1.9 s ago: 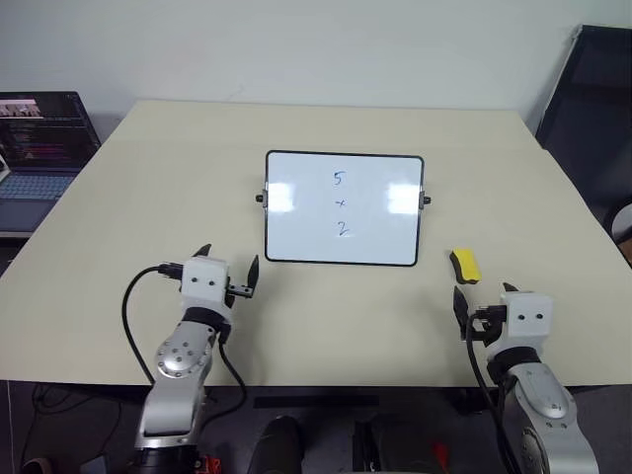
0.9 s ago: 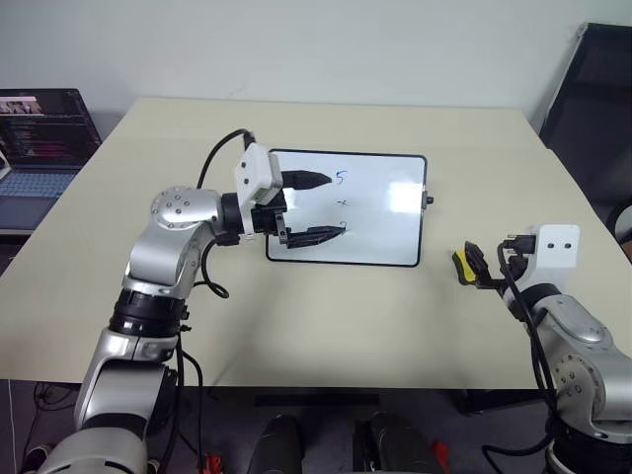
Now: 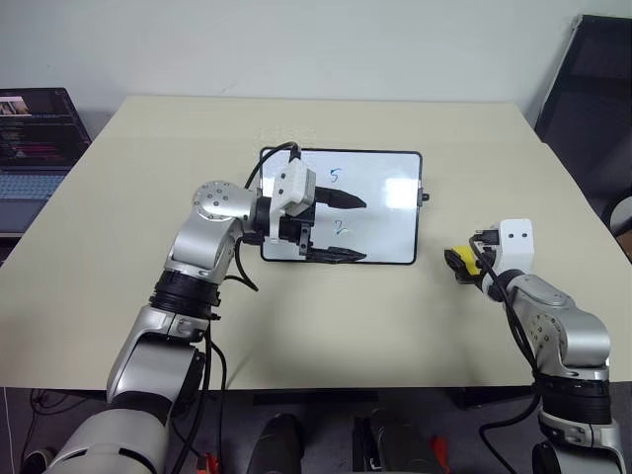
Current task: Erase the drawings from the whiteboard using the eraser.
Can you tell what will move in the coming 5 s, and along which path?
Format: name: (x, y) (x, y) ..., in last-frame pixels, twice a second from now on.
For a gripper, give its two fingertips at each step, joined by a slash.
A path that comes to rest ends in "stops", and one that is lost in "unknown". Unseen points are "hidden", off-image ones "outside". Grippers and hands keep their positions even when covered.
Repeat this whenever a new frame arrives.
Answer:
yellow and black eraser: (465, 262) (464, 262) (463, 260) (443, 253) (391, 207) (343, 176) (334, 177) (344, 173) (339, 182) (367, 187) (381, 175)
left gripper: (366, 205)/(366, 256) (366, 207)/(366, 258) (353, 208)/(357, 255) (308, 200)/(329, 237) (289, 195)/(316, 228) (282, 193)/(311, 224) (281, 193)/(311, 223) (284, 195)/(313, 226) (285, 203)/(313, 232) (285, 203)/(314, 234) (268, 215)/(297, 242)
right gripper: (444, 250)/(480, 244) (444, 256)/(474, 250) (448, 252)/(471, 248) (424, 246)/(448, 243) (374, 206)/(396, 199) (329, 179)/(349, 168) (322, 182)/(340, 170) (332, 179)/(350, 166) (327, 187)/(344, 175) (354, 192)/(373, 180) (358, 172)/(385, 165)

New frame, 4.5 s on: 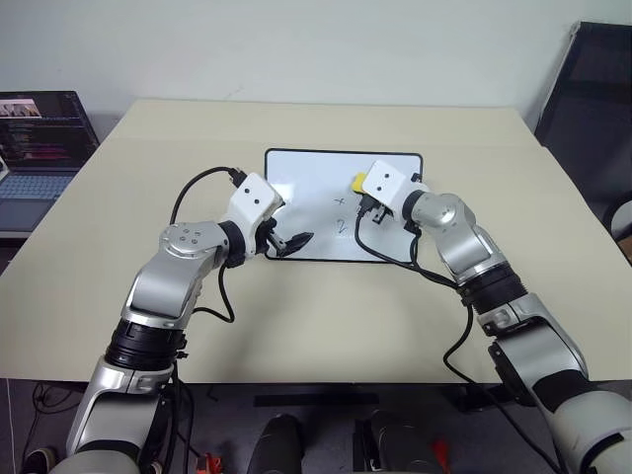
yellow and black eraser: (367, 187) (381, 175) (396, 238) (350, 194) (344, 201) (345, 202) (348, 201) (353, 199) (370, 222) (382, 253) (365, 243)
left gripper: (285, 203)/(314, 234) (268, 215)/(297, 242) (266, 227)/(293, 256) (269, 228)/(295, 257) (278, 224)/(304, 254) (284, 221)/(311, 252) (287, 220)/(314, 251) (287, 223)/(313, 253) (275, 231)/(302, 260) (269, 238)/(296, 267) (273, 239)/(298, 269)
right gripper: (354, 192)/(373, 180) (358, 172)/(385, 165) (371, 233)/(398, 227) (331, 196)/(354, 186) (330, 206)/(350, 194) (333, 208)/(351, 195) (337, 207)/(354, 194) (338, 203)/(358, 191) (349, 222)/(375, 213) (360, 252)/(385, 243) (347, 245)/(369, 234)

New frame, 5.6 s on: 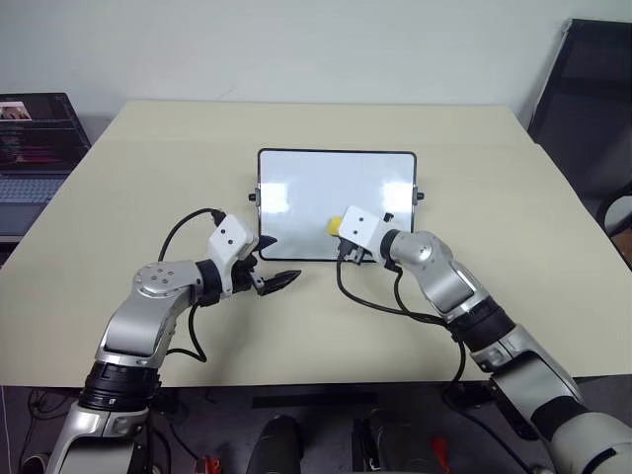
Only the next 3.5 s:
yellow and black eraser: (344, 230) (348, 237) (351, 224) (355, 219) (359, 214) (405, 232) (437, 253) (456, 264)
left gripper: (278, 240)/(301, 272) (282, 240)/(306, 272) (284, 241)/(308, 273) (285, 242)/(309, 274) (286, 244)/(310, 276) (329, 238)/(347, 276) (373, 243)/(383, 287) (395, 240)/(404, 286)
right gripper: (332, 236)/(350, 223) (337, 243)/(354, 230) (338, 229)/(357, 217) (340, 223)/(362, 211) (343, 217)/(366, 205) (386, 230)/(412, 223) (419, 247)/(447, 243) (441, 254)/(473, 254)

